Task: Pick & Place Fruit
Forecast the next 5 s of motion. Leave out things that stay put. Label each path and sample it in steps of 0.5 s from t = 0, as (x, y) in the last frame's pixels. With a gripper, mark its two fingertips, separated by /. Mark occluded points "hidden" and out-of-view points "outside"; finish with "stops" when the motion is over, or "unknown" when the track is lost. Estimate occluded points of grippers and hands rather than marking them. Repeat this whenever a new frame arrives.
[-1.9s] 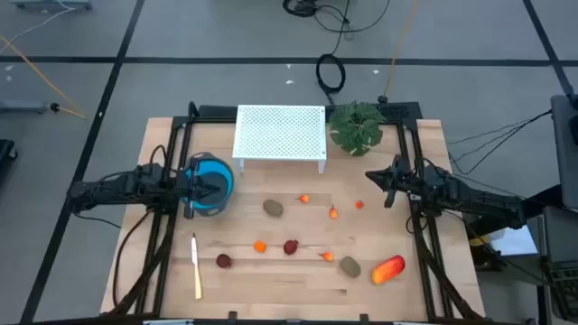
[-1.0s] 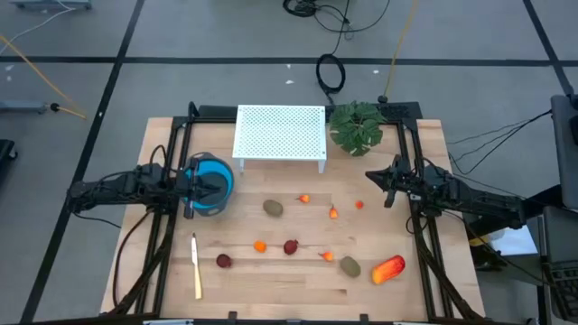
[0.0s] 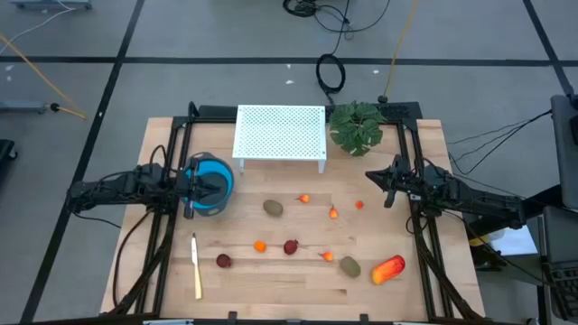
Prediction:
robot's left gripper: (221, 190)/(221, 191) (221, 190)/(221, 191) (221, 190)/(221, 191) (221, 190)/(221, 191) (221, 189)/(221, 190) (208, 165)/(208, 166) (224, 166)/(224, 167) (215, 168)/(216, 168) (219, 177)/(220, 178) (219, 177)/(219, 177) (203, 175)/(203, 176)

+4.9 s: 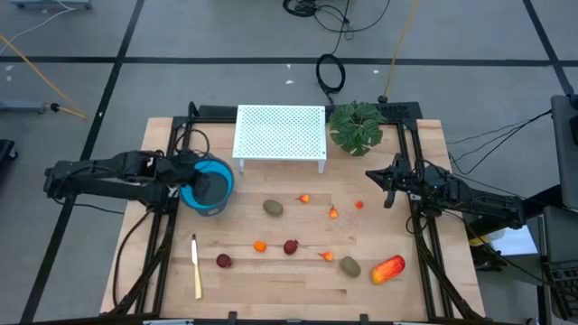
robot's left gripper: (207, 176)/(207, 176) (196, 171)/(197, 172) (185, 170)/(186, 170) (185, 170)/(191, 171) (180, 164)/(195, 166) (181, 165)/(196, 166) (180, 166)/(193, 164) (180, 169)/(193, 169) (181, 172)/(193, 174) (183, 175)/(189, 176) (184, 176)/(185, 177)

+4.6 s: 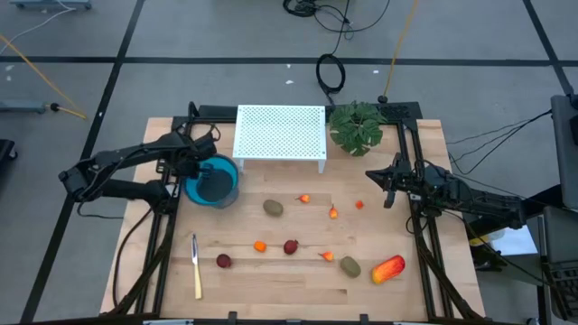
blue and grey colander: (210, 180) (207, 182) (204, 184) (201, 186) (204, 182) (207, 178) (213, 169) (222, 152) (235, 135) (258, 119) (261, 118)
robot's left gripper: (184, 176)/(188, 176) (184, 176)/(186, 177) (185, 175)/(186, 175) (175, 172)/(176, 172) (183, 162)/(183, 163) (189, 159)/(189, 159) (193, 155)/(193, 155) (194, 139)/(195, 140) (214, 116)/(214, 116) (236, 108)/(236, 108) (240, 109)/(241, 109)

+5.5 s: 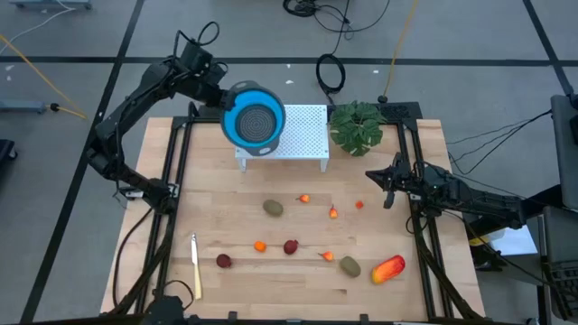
robot's left gripper: (234, 106)/(234, 106) (232, 107)/(232, 107) (239, 113)/(239, 113) (241, 112)/(241, 112) (240, 112)/(241, 113) (236, 110)/(239, 111) (222, 100)/(232, 104) (207, 109)/(216, 115) (209, 123)/(211, 124) (217, 131)/(217, 131) (223, 146)/(223, 146)

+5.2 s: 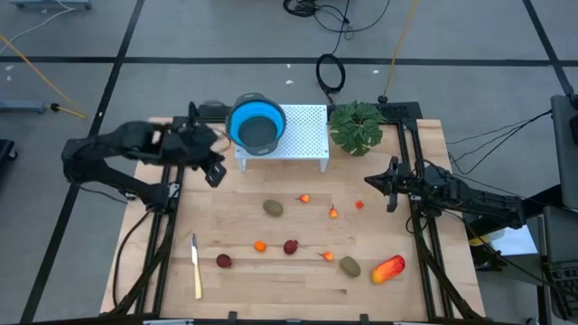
robot's left gripper: (225, 159)/(225, 159) (237, 187)/(237, 187) (234, 188)/(234, 188) (230, 190)/(230, 190) stops
robot's right gripper: (364, 180)/(364, 179) (365, 177)/(365, 176) (361, 180)/(361, 180) (348, 196)/(348, 196) (349, 227)/(349, 227) (377, 260)/(377, 260) (386, 268)/(386, 268) (392, 264)/(389, 258) (398, 272)/(392, 259) stops

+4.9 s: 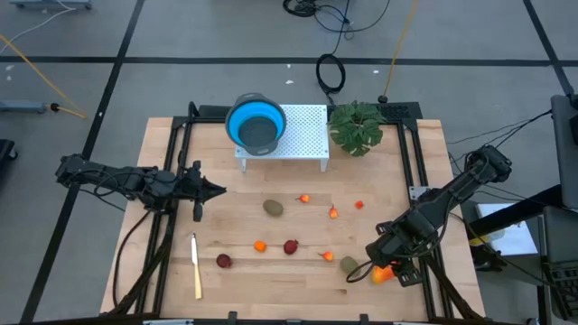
robot's right gripper: (397, 274)/(390, 258) (397, 276)/(388, 253) (397, 277)/(388, 253) (395, 279)/(385, 256) (381, 282)/(372, 258) (389, 279)/(383, 257) (395, 278)/(390, 255) (394, 280)/(386, 257) (394, 281)/(384, 259) (391, 283)/(381, 261) (391, 284)/(381, 262)

